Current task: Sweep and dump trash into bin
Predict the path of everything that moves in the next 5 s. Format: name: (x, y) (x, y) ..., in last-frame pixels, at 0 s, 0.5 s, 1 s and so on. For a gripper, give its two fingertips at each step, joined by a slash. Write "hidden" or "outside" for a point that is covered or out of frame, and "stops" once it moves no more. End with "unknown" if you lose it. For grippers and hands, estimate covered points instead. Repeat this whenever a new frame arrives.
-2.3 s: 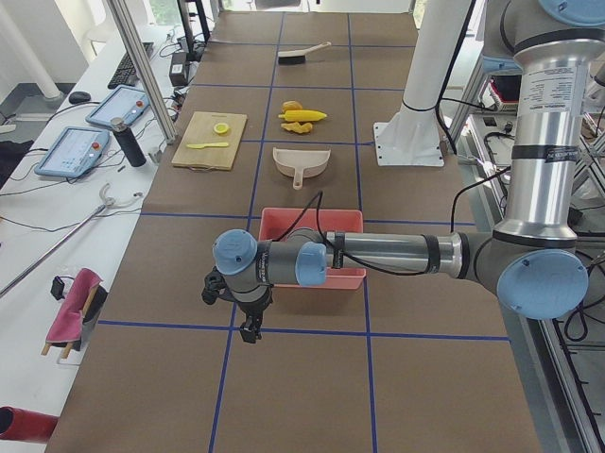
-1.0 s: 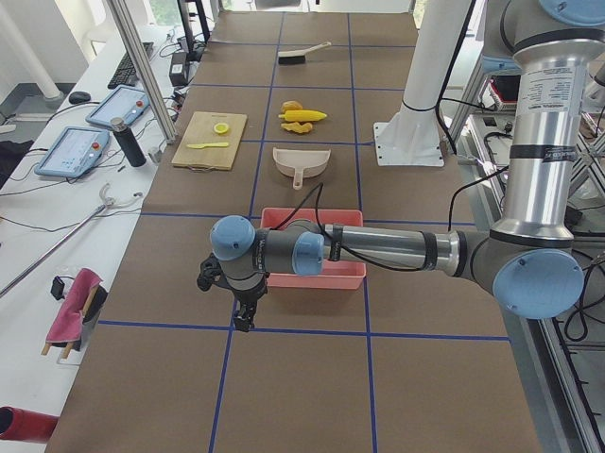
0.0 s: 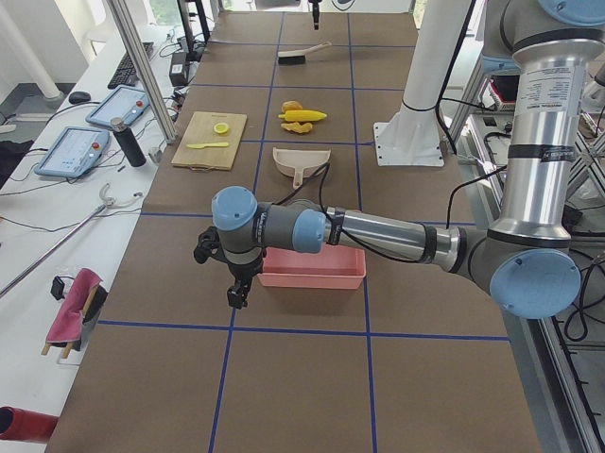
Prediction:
robot's left gripper: (244, 302)/(259, 272) (226, 233)/(246, 211) (240, 180)/(263, 166) (264, 157)/(289, 148) (269, 164)/(296, 159) (265, 177)/(290, 174) (280, 171)/(304, 170) (289, 171)/(313, 169) (288, 178)/(312, 177) (287, 183)/(310, 181) (285, 186)/(305, 185)
robot's right gripper: (315, 33)/(315, 25) (321, 44)/(319, 36) (324, 49)/(322, 41) (326, 53)/(323, 45) (325, 54)/(323, 50) (324, 54)/(323, 51) (320, 49)/(319, 46) stops

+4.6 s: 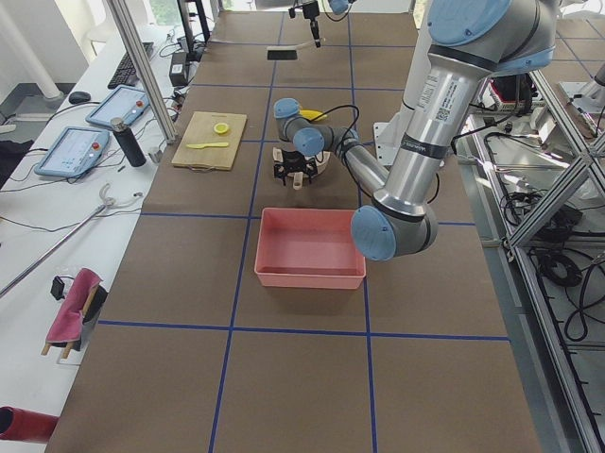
beige dustpan: (301, 163) (298, 162) (295, 160) (294, 157) (296, 152) (299, 146) stops
hand brush with black bristles: (288, 52) (291, 57) (293, 63) (296, 70) (298, 81) (301, 92) (303, 101) (305, 108) (307, 116) (306, 114) (305, 109)
yellow corn cob: (303, 116) (303, 116) (303, 116) (303, 116) hidden hidden hidden hidden (302, 134) stops
robot's left gripper: (286, 184)/(309, 183) (289, 186)/(302, 186) (294, 182)/(294, 182) (289, 172)/(290, 172) (293, 165)/(293, 165) stops
robot's right gripper: (318, 50)/(318, 49) (318, 48)/(318, 47) (320, 52)/(320, 52) (328, 65)/(328, 65) (332, 83)/(331, 83) (330, 92)/(330, 92) (331, 96)/(331, 96) (332, 103)/(332, 102) (335, 110)/(335, 110) (336, 117)/(336, 117) (337, 118)/(337, 117)

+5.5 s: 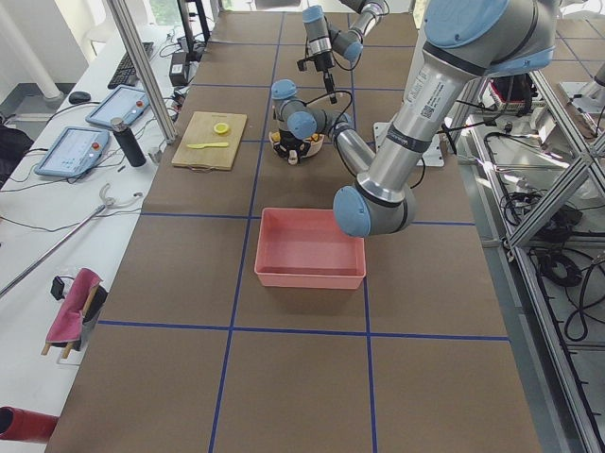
beige dustpan: (297, 145) (296, 146) (295, 143) (292, 139) (289, 132) (273, 127) (255, 122) (268, 142) (281, 163) (294, 184) (300, 196)
hand brush with black bristles: (303, 106) (284, 84) (274, 67) (279, 58) (286, 55) (292, 47) (299, 39) stops
yellow corn cob: (302, 135) (302, 133) (300, 130) (298, 126) (294, 118) (280, 110) (265, 103) (279, 124) (292, 144) (306, 165) (312, 180)
brown potato: (280, 138) (280, 139) (278, 138) (277, 133) (274, 125) (259, 121) (242, 116) (253, 137) (264, 159) (275, 180) (279, 197)
tan ginger root: (307, 139) hidden hidden hidden hidden hidden hidden hidden hidden (320, 176) (327, 192)
robot's left gripper: (294, 162)/(295, 162) (294, 164)/(294, 164) (293, 163)/(294, 163) (295, 154)/(295, 154) (294, 147)/(295, 147) (288, 138)/(289, 138) (271, 142)/(271, 142) (272, 156)/(273, 155) (290, 178)/(291, 178) (317, 218)/(318, 217) (328, 240)/(328, 240)
robot's right gripper: (334, 105)/(334, 105) (317, 82)/(318, 82) (305, 68)/(306, 68) (309, 60)/(309, 59) (315, 56)/(315, 54) (319, 48)/(319, 45) (324, 37)/(324, 35) (324, 36)/(324, 34) (320, 38)/(320, 36) stops

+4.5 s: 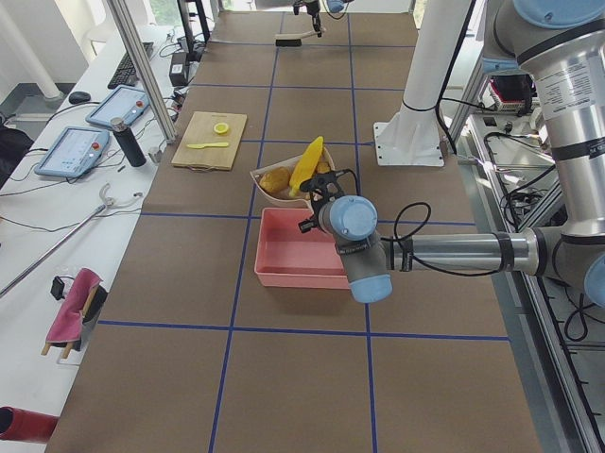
beige dustpan: (294, 184) (300, 196) (304, 199) (309, 202) (314, 207) (326, 226) (338, 244) (343, 250) (347, 255) (351, 260) (356, 264)
yellow corn cob: (306, 165) (312, 180) (315, 183) (318, 185) (322, 190) (333, 206) (344, 223) (343, 228) (341, 234) (330, 239) (312, 243)
brown potato: (275, 180) (279, 197) (284, 201) (289, 205) (295, 210) (306, 223) (318, 237) (318, 241) (318, 246) (310, 244) (297, 237)
tan ginger root: (320, 176) (327, 192) (331, 194) (335, 195) (340, 199) (351, 214) (362, 229) (361, 233) (360, 236) hidden hidden
robot's left gripper: (317, 218)/(318, 217) (328, 240)/(328, 240) (337, 247)/(337, 246) (342, 240)/(342, 240) (354, 235)/(354, 234) (365, 242)/(366, 242) (374, 262)/(374, 261) (378, 272)/(379, 271) (384, 271)/(384, 271) (388, 272)/(389, 271) (397, 277)/(397, 277)
robot's right gripper: (319, 40)/(319, 38) (319, 40)/(319, 38) (318, 41)/(318, 39) (316, 41)/(317, 34) (308, 32)/(310, 25) (301, 16)/(304, 8) (299, 11)/(302, 3) stops

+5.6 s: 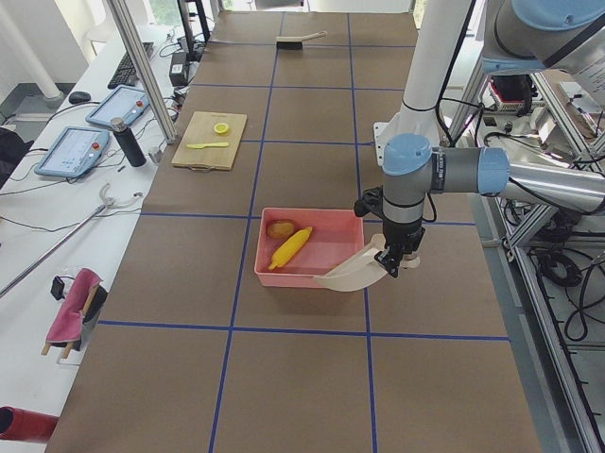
beige dustpan: (361, 269) (319, 238) (277, 208) (281, 183) (296, 160) (303, 158) (309, 159) (311, 163) (311, 169) stops
robot's left gripper: (397, 272)/(398, 271) (360, 257)/(361, 257) (318, 224)/(318, 223) (287, 186)/(288, 186) (300, 174)/(300, 174) (302, 176)/(303, 176) (308, 181)/(308, 181) (308, 186)/(310, 186) (301, 185)/(323, 187) (294, 177)/(319, 174) (260, 197)/(283, 183)

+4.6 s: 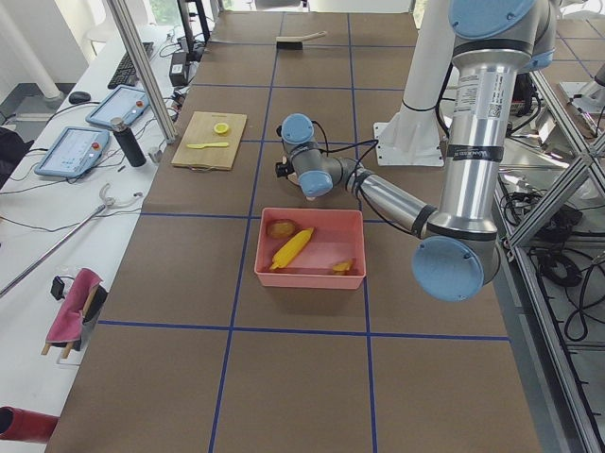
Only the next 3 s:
robot's left gripper: (287, 177)/(312, 170) (253, 209)/(275, 193) (257, 261)/(270, 235) (279, 296)/(280, 263) (303, 324)/(301, 289) (311, 344)/(307, 307) (313, 348)/(308, 311)

